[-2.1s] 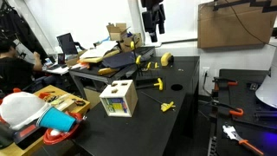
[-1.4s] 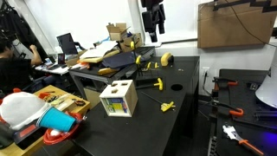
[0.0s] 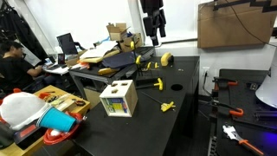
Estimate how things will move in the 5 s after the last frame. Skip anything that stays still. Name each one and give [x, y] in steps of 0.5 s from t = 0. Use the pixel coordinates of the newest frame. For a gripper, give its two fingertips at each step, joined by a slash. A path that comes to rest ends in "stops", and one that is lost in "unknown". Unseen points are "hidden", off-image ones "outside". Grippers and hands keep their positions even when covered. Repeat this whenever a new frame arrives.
gripper: [162, 37]/[156, 45] [165, 48]/[157, 56] [163, 60]/[153, 68] [168, 75]/[157, 85] [168, 86]/[159, 96] [168, 93]/[162, 103] [169, 95]/[163, 105] [171, 101]/[163, 111] [170, 101]/[160, 110] stops

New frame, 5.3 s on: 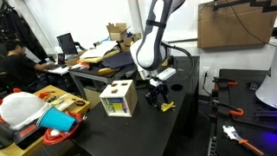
yellow T-handle hex key: [160, 102] [158, 103] [158, 103] [159, 96] [165, 79] [167, 63] [159, 54] [152, 53] [150, 53] [151, 53] [151, 58]
gripper: [166, 102]/[158, 109] [162, 105]/[160, 106] [161, 105]/[160, 106] [162, 98]/[162, 99] [167, 79]/[167, 80] [169, 63]/[169, 63] [162, 53]/[162, 53] [152, 52]/[151, 52] [151, 53]/[151, 53] [154, 52]/[154, 53] [153, 58]/[153, 59]

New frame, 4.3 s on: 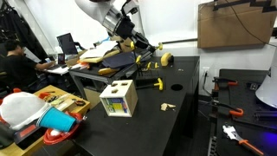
yellow T-handle hex key: [151, 52] [151, 56] [151, 59] [149, 58] [147, 60] [145, 66] [141, 68] [136, 69] [134, 74] [132, 78] [131, 82]
gripper: [154, 52]/[154, 52] [153, 56]/[153, 57] [152, 60]/[153, 61] [150, 57]/[150, 58] [150, 59]/[150, 60] [148, 65]/[148, 65] [144, 66]/[144, 66] [139, 67]/[140, 68] [135, 67]/[136, 68] [133, 68]/[134, 70] [126, 69]/[132, 77]

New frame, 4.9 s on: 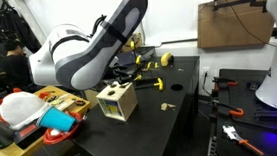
gripper: [127, 69]/[133, 76] [122, 61]/[128, 73] [133, 48]/[132, 57] [146, 57]/[138, 65] [154, 60]/[142, 66] [164, 69]/[148, 71] [163, 71]/[147, 69] [152, 70]/[137, 67] [146, 82]/[133, 78] [142, 84]/[137, 83] [138, 82]/[137, 82]

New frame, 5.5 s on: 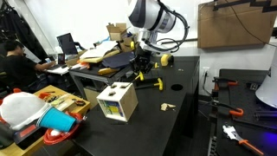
yellow T-handle hex key: [134, 81] [137, 76] [134, 71] [128, 75] [127, 83] [128, 86] stops
gripper: [139, 79]/[138, 79] [141, 74]/[140, 74] [136, 65]/[135, 66] [129, 70]/[128, 71] [130, 69]/[125, 75] [132, 66]/[121, 77] [130, 66]/[116, 75] [135, 69]/[122, 76] [136, 72]/[129, 79] [132, 74]/[129, 80] [139, 75]/[137, 80]

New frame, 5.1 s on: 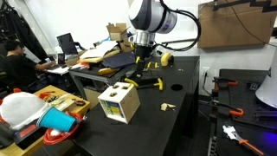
gripper: [140, 76]/[139, 81] [140, 76]/[139, 81] [136, 80]/[135, 86] [134, 81]/[133, 87] [132, 81]/[130, 87] [130, 82]/[129, 87] [128, 83]/[127, 86] [127, 84]/[127, 88] [126, 85]/[125, 91] [127, 81]/[123, 86] [129, 79]/[124, 84]

